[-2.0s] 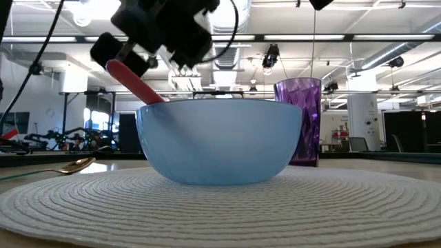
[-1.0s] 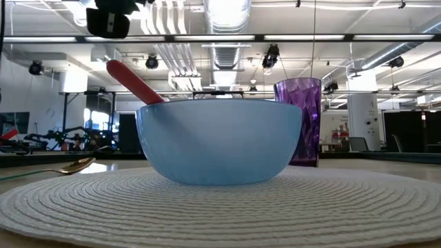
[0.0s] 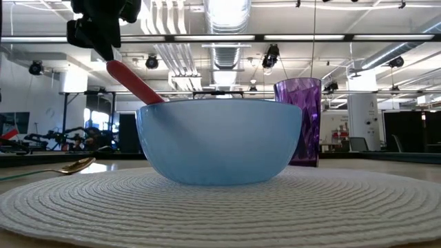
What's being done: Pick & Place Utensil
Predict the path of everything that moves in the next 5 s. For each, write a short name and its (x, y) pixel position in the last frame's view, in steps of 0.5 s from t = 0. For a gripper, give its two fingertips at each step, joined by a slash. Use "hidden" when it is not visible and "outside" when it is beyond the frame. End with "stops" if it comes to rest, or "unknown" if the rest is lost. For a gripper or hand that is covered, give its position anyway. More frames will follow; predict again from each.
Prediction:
robot's left gripper: (112, 59)/(118, 48) (96, 68)/(104, 58) (76, 80)/(86, 74) (50, 105)/(63, 100) (35, 123)/(52, 120) (31, 139)/(49, 135) (33, 126)/(51, 124) (22, 148)/(41, 148) (20, 161)/(38, 163) (8, 182)/(27, 183) (11, 183)/(16, 184)
robot's right gripper: outside outside/(329, 8) (337, 8)/(333, 17) (338, 10)/(334, 19) (338, 10)/(334, 19) (338, 10)/(335, 20) (340, 17)/(336, 26) stops

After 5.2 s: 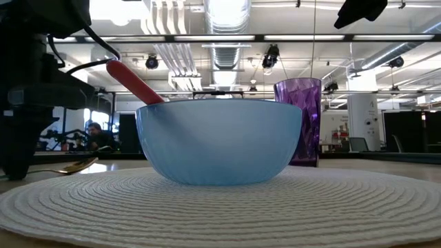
gold spoon with green handle: (48, 170) (49, 170) (50, 169) (50, 156) (57, 101) (87, 44) (130, 15) (162, 17) (191, 18) (208, 15) (220, 11)
robot's left gripper: (11, 183)/(12, 183) (9, 183)/(9, 183) (11, 177)/(11, 177) (15, 161)/(15, 161) (29, 105)/(29, 105) (85, 44)/(85, 44) (128, 20)/(128, 20) (158, 31)/(158, 31) (184, 27)/(184, 27) (202, 24)/(202, 24) (214, 16)/(214, 16)
robot's right gripper: (340, 17)/(337, 27) (340, 16)/(336, 26) (338, 15)/(335, 25) (338, 15)/(335, 24) (338, 14)/(335, 24) (339, 13)/(337, 24) (343, 7)/(339, 19) outside/(333, 11) outside/(323, 1) outside/(295, 5) outside/(280, 8)

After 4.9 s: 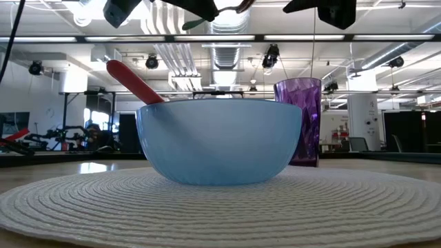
gold spoon with green handle: (220, 11) hidden hidden hidden hidden hidden (255, 11) (265, 8) (293, 3) (330, 2) (332, 1)
robot's left gripper: (212, 18)/(212, 18) outside outside outside outside outside outside outside outside outside outside
robot's right gripper: outside/(285, 10) outside outside outside outside outside outside outside outside outside outside

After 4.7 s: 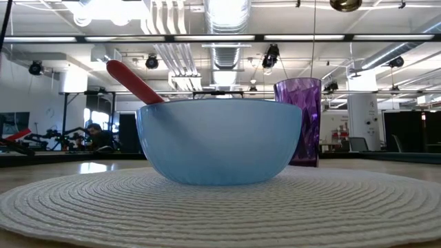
gold spoon with green handle: (345, 2) (324, 1) (294, 7) (274, 39) (268, 79) (264, 104) (261, 120) (259, 130) (258, 132) stops
robot's left gripper: outside (155, 6)/(151, 7) (146, 20)/(142, 22) stops
robot's right gripper: outside outside outside (274, 8)/(274, 9) (273, 43)/(273, 44) (275, 71)/(275, 72) (275, 79)/(275, 79) (275, 83)/(276, 84) stops

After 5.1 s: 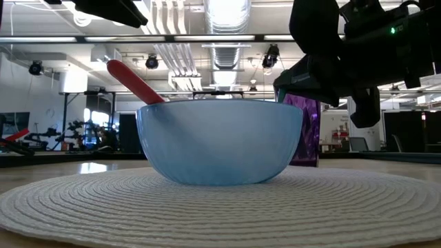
robot's left gripper: (146, 22)/(141, 24) (146, 22)/(141, 24) (146, 21)/(141, 24) (146, 22)/(141, 24) (153, 28)/(150, 28) (167, 36)/(167, 34) (174, 58)/(172, 56) (181, 80)/(179, 82) (188, 100)/(183, 101) (187, 119)/(181, 118) (186, 138)/(180, 138)
robot's right gripper: (276, 86)/(277, 87) (273, 83)/(281, 92) (273, 76)/(285, 90) (285, 62)/(296, 78) (288, 23)/(297, 40) outside/(311, 9) outside outside outside/(342, 1) outside outside

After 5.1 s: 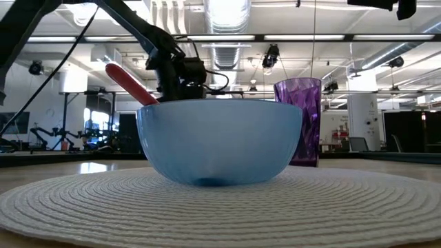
pink straw: hidden hidden hidden hidden hidden hidden hidden hidden hidden (207, 88) (218, 70)
robot's left gripper: (185, 140)/(179, 140) (185, 148)/(179, 149) (182, 159)/(177, 161) (180, 160)/(175, 162) (176, 161)/(173, 162) (175, 162)/(175, 162) (173, 161)/(173, 161) (170, 157)/(170, 157) (171, 141)/(171, 141) (173, 106)/(173, 106) (185, 80)/(185, 80)

